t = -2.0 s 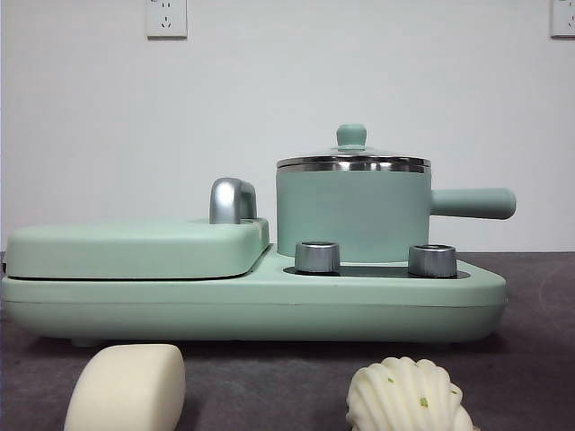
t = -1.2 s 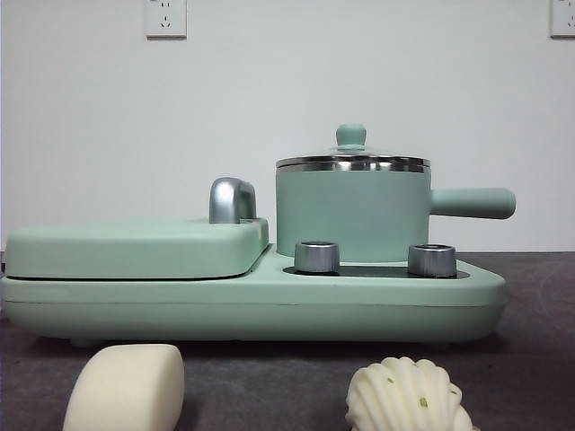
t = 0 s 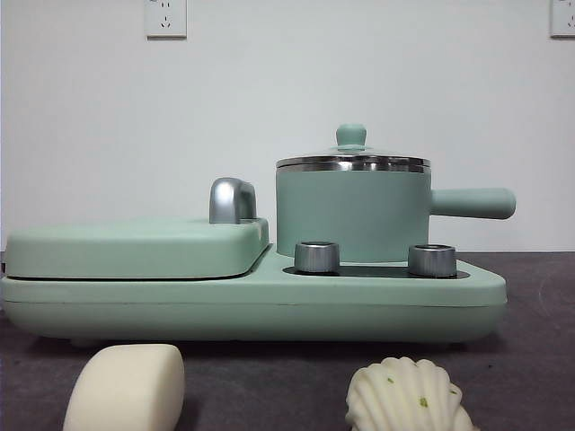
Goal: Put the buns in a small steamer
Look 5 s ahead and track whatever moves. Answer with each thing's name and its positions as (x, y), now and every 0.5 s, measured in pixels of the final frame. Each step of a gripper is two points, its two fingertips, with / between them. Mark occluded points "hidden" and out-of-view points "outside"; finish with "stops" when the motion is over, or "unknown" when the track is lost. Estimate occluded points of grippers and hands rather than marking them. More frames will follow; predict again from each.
glass lid with green knob: (353, 152) (353, 152) (353, 152) (353, 152) (353, 152) (353, 152) (353, 152) (353, 151) (352, 149) (329, 100) (233, 71)
left gripper: outside outside (2, 10)/(23, 9) (64, 5)/(88, 0) (217, 59)/(250, 36) (300, 99)/(336, 82) (334, 129)/(372, 119) (340, 145)/(374, 140) (350, 144)/(371, 139) (330, 87)/(347, 80) (240, 44)/(257, 37)
right gripper: outside outside (560, 2)/(568, 1) (554, 1)/(563, 0) outside outside outside outside (555, 4)/(571, 2) (552, 5)/(571, 3) (475, 27)/(491, 46)

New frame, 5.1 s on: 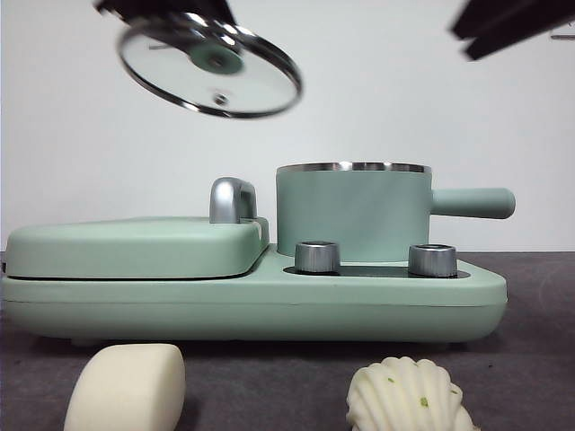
glass lid with green knob: (210, 66) (143, 27) (108, 12) (103, 13) stops
smooth white bun: (125, 394) (125, 394) (125, 394) (130, 392) (161, 343) (278, 106) (365, 53) (338, 121) (338, 174) hidden hidden
right gripper: (455, 33)/(470, 57) (283, 127)/(313, 140) (147, 285)/(202, 270) (99, 399)/(169, 361) (130, 361)/(200, 328) (247, 79)/(321, 105) (338, 28)/(398, 50) (317, 113)/(363, 119) (314, 178)/(355, 177) (304, 173)/(353, 174) (273, 31)/(326, 47)

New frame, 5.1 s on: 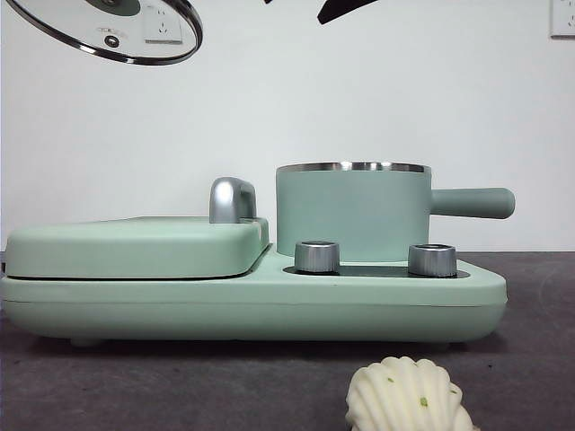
ridged scallion bun: (409, 401) (409, 401) (409, 401) (409, 401) (417, 394) (503, 80) (450, 42) (390, 107) (376, 162) hidden hidden
right gripper: (267, 2)/(321, 22) (293, 58)/(357, 86) (345, 220)/(415, 227) (343, 403)/(433, 365) (377, 414)/(442, 379) outside outside (364, 109)/(412, 108) (344, 176)/(388, 175) (316, 125)/(366, 130) (299, 31)/(354, 42)

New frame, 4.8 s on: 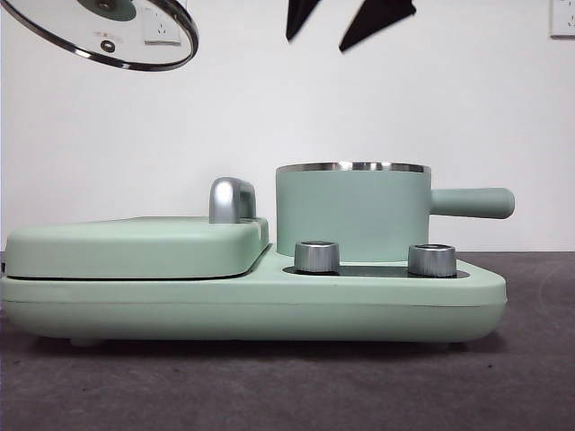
glass lid with green knob: (98, 18) (95, 22) (107, 22) (177, 36) (285, 86) (340, 104) (347, 134) (348, 139) (351, 142) (352, 145) (353, 150)
left gripper: outside outside outside outside (288, 65)/(305, 57) (342, 90)/(360, 83) (348, 121)/(366, 115) (349, 127)/(367, 122) (352, 133)/(370, 128) (353, 138)/(371, 132) (354, 144)/(372, 138)
right gripper: (289, 40)/(341, 50) (313, 22)/(371, 34) (435, 55)/(492, 70) (541, 28)/(573, 46) (560, 15)/(573, 33) (567, 26)/(573, 44) (567, 27)/(573, 45) stops

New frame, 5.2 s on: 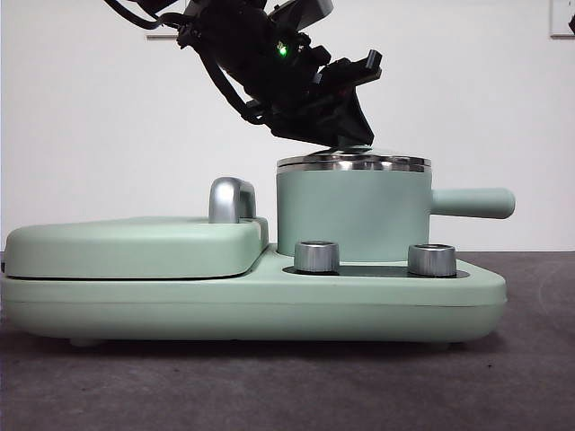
left gripper: (354, 146)/(372, 141) (339, 142)/(368, 135) (306, 126)/(349, 113) (228, 104)/(276, 75) (134, 145)/(181, 117) (109, 137)/(130, 122) (112, 133)/(119, 123) (112, 129)/(119, 119) outside outside outside
right gripper: (571, 29)/(573, 47) (571, 29)/(573, 47) (566, 33)/(573, 53) (520, 57)/(556, 84) (418, 80)/(478, 112) (386, 89)/(427, 113) (393, 82)/(401, 90) (391, 76)/(399, 84) (391, 76)/(399, 84) (390, 75)/(399, 83) (395, 72)/(403, 80)

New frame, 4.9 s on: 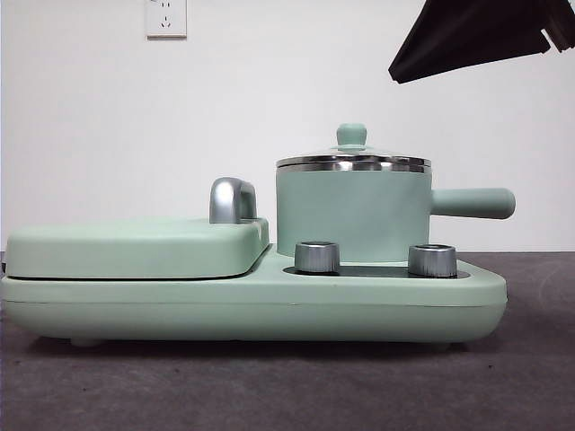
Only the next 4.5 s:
right gripper: (390, 74)/(398, 82) (429, 63)/(438, 71) outside outside outside outside outside outside outside outside

